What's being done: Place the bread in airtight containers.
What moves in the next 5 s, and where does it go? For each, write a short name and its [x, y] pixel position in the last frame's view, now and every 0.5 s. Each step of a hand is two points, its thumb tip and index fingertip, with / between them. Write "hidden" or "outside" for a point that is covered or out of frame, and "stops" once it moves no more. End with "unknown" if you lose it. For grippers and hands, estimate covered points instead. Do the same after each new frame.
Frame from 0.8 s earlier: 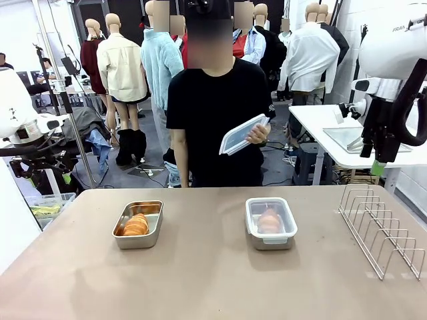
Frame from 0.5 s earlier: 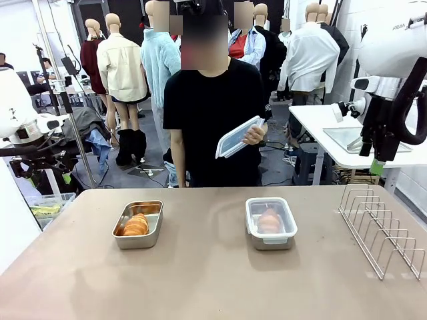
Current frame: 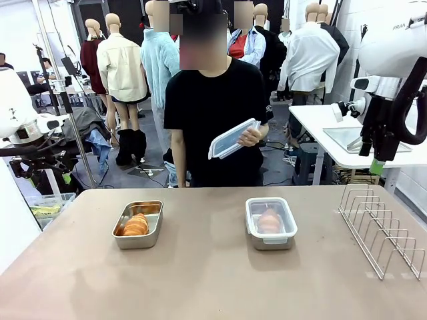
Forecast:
clear plastic lid with white rim: [234, 139] [246, 140] [211, 159] [176, 179] [141, 198] [137, 218] stops
hand on the left: [186, 198]/[182, 205] [198, 190]/[193, 197] [173, 191]/[166, 198] [149, 193]/[139, 200] [124, 194]/[112, 202] [119, 217]/[109, 224] [123, 215]/[111, 222] [122, 216]/[118, 229] [125, 221]/[118, 232] [131, 225]/[122, 236] [141, 229]/[135, 241]
hand on the right: [254, 127]/[248, 129] [266, 129]/[259, 132] [230, 151]/[229, 156] [195, 173]/[199, 180] [159, 195]/[169, 203] [154, 213]/[166, 221] [155, 212]/[167, 220] [151, 215]/[151, 232] [147, 214]/[146, 227] [144, 211]/[144, 222] [141, 206]/[146, 215]

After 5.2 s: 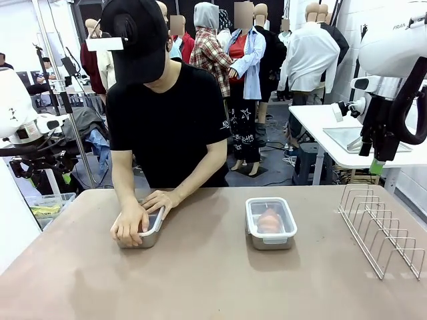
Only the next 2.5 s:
hand on the left: [145, 230]/[140, 243] [145, 229]/[136, 244] [172, 175]/[168, 181] [191, 191]/[187, 197] [187, 196]/[183, 203] [185, 196]/[181, 203]
hand on the right: [140, 203]/[146, 212] [159, 191]/[155, 198] [250, 186]/[254, 191] [272, 194]/[276, 200] [265, 193]/[269, 200] [268, 190]/[272, 197]

